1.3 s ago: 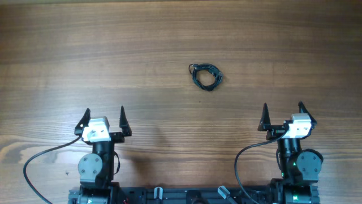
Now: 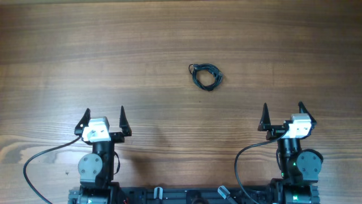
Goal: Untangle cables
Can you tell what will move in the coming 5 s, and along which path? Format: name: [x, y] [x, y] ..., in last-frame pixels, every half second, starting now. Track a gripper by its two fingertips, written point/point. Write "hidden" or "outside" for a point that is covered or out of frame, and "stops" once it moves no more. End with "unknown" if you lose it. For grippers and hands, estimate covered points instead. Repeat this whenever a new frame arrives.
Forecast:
robot's left gripper: [89, 109]/[121, 107] [98, 107]/[129, 109] [104, 106]/[134, 110] [99, 109]/[132, 115] [85, 86]/[123, 93] [89, 24]/[125, 27] [94, 9]/[125, 15] [93, 7]/[129, 15] [95, 11]/[130, 18] [96, 15]/[130, 23] [96, 19]/[131, 26]
robot's right gripper: [266, 104]/[298, 102] [266, 104]/[298, 102] [266, 104]/[298, 102] [266, 104]/[298, 102] [265, 104]/[298, 102] [265, 104]/[298, 103] [265, 104]/[298, 103] [264, 104]/[295, 101] [281, 101]/[317, 100] [278, 60]/[316, 55] [265, 47]/[296, 39]

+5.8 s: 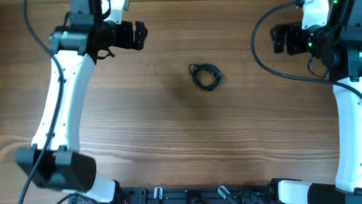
robot's left gripper: [119, 27]/[147, 33] [153, 39]/[177, 50] [181, 54]/[198, 67] [184, 54]/[201, 67] [177, 56]/[196, 66] [177, 52]/[198, 64] [187, 55]/[201, 70] [191, 65]/[199, 79] [192, 67]/[197, 76] [193, 68]/[197, 75] [193, 70]/[193, 70]
robot's right gripper: [272, 30]/[307, 23] [270, 32]/[303, 30] [273, 37]/[304, 39] [269, 44]/[297, 50] [261, 48]/[288, 51] [258, 50]/[284, 54] [257, 55]/[282, 59] [256, 60]/[282, 64] stops

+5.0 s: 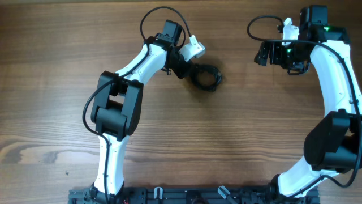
black cable bundle: [205, 78] [183, 72] stops
robot's left gripper: [193, 70]/[193, 70] [167, 65]/[167, 65] [167, 53]/[175, 59] [162, 48]/[170, 55] [164, 55]/[171, 61] [164, 55]/[169, 60] [160, 59]/[165, 63] [165, 59]/[169, 63] [166, 58]/[171, 63] [171, 63]/[175, 67] [170, 62]/[174, 67]
robot's right gripper: [256, 60]/[281, 64] [255, 60]/[280, 64] [234, 61]/[258, 61] [219, 55]/[244, 56] [220, 53]/[247, 55] [221, 56]/[248, 58] stops

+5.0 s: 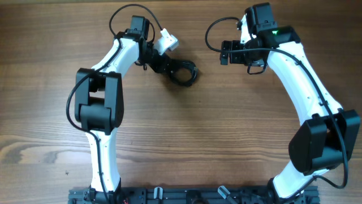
black cable bundle: [182, 73] [181, 73] [180, 68] [178, 54] [178, 41] [179, 36] [179, 34] [181, 34] [191, 40] [199, 42] [195, 43]
robot's left gripper: [170, 62]/[174, 67] [170, 62]/[173, 66] [170, 57]/[170, 57] [171, 33]/[171, 33] [175, 24]/[175, 24] [176, 21]/[176, 21] [179, 19]/[179, 19] [178, 15]/[178, 15] [174, 14]/[174, 14] [158, 13]/[163, 17] [171, 27]/[178, 32]
robot's right gripper: [221, 57]/[248, 59] [221, 57]/[248, 59] [221, 57]/[248, 59] [219, 59]/[245, 60] [198, 57]/[216, 54] [188, 53]/[200, 49] [181, 38]/[195, 40] [177, 38]/[186, 41] [188, 44]/[189, 44] [201, 47]/[202, 47] [195, 47]/[195, 47]

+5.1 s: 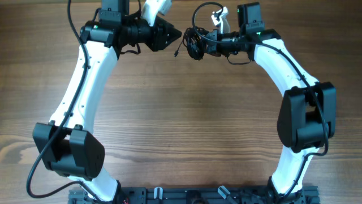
black cable bundle: [194, 44] [194, 43] [194, 43] [192, 43] [189, 43] [190, 43] [190, 42] [187, 44] [184, 47] [180, 44] [177, 41]
robot's left gripper: [175, 29]/[182, 34] [183, 32]/[188, 38] [190, 38]/[190, 38] [169, 33]/[169, 33] [146, 27]/[150, 30] [168, 34]/[172, 38] [178, 32]/[178, 32] [177, 31]/[177, 31] [185, 31]/[185, 31] [181, 27]/[181, 27] [180, 23]/[180, 23]
robot's right gripper: [195, 46]/[195, 47] [194, 45]/[195, 46] [194, 46]/[194, 46] [192, 46]/[193, 47] [195, 46]/[196, 46] [194, 46]/[194, 47] [193, 46]/[194, 46] [190, 45]/[197, 48] [192, 52]/[199, 56] [191, 42]/[196, 45] [183, 42]/[188, 43]

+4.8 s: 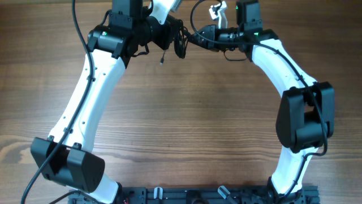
black cable bundle: [179, 42] [176, 39] [176, 41] [179, 40] [182, 39] [191, 47] [216, 52] [217, 56] [221, 69] [215, 57] [210, 45]
robot's left gripper: [180, 24]/[180, 24] [179, 23]/[180, 23] [179, 23]/[180, 23] [179, 22]/[179, 22] [175, 21]/[175, 21] [160, 22]/[160, 22] [134, 19]/[135, 19] [145, 25]/[152, 28] [189, 49]/[192, 52] [188, 49]/[191, 52] [184, 53]/[186, 57]
robot's right gripper: [189, 40]/[193, 41] [181, 42]/[183, 42] [180, 41]/[184, 42] [176, 43]/[176, 44] [191, 44]/[191, 44] [215, 49]/[215, 49] [245, 51]/[245, 51] [236, 48]/[236, 48] [218, 47]/[218, 47] [213, 36]/[214, 36] [210, 19]/[210, 19]

